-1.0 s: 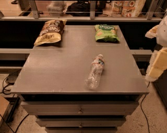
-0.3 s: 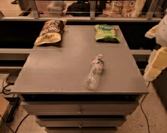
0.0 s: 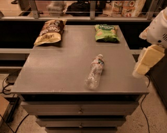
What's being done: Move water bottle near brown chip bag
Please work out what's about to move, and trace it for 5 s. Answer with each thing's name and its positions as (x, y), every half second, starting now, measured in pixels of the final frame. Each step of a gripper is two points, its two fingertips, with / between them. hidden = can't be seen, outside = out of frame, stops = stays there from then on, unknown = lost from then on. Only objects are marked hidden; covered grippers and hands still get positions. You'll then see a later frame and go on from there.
robot gripper with yellow fingers: (136, 75)/(140, 37) (113, 72)/(123, 39) (104, 71)/(116, 39) (97, 69)/(112, 40) (89, 64)/(106, 41) (87, 65)/(105, 42) (85, 65)/(104, 44) (83, 68)/(101, 52) (84, 71)/(98, 61) (85, 70)/(96, 64) (86, 69)/(96, 64)

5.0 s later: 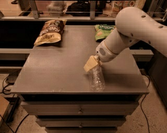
clear plastic water bottle: (96, 73) (96, 61) (97, 46) (94, 47) (85, 43) (77, 39) (71, 39) (67, 40) (65, 42) (67, 42) (69, 43)
robot gripper with yellow fingers: (86, 69)/(96, 64) (86, 55)/(96, 51) (87, 40)/(96, 36) (86, 40)/(94, 36) (78, 35)/(86, 32) (73, 31)/(80, 29) (68, 30)/(75, 29) (65, 31)/(72, 30) (63, 32)/(70, 31) (59, 31)/(71, 29) (55, 30)/(71, 27)

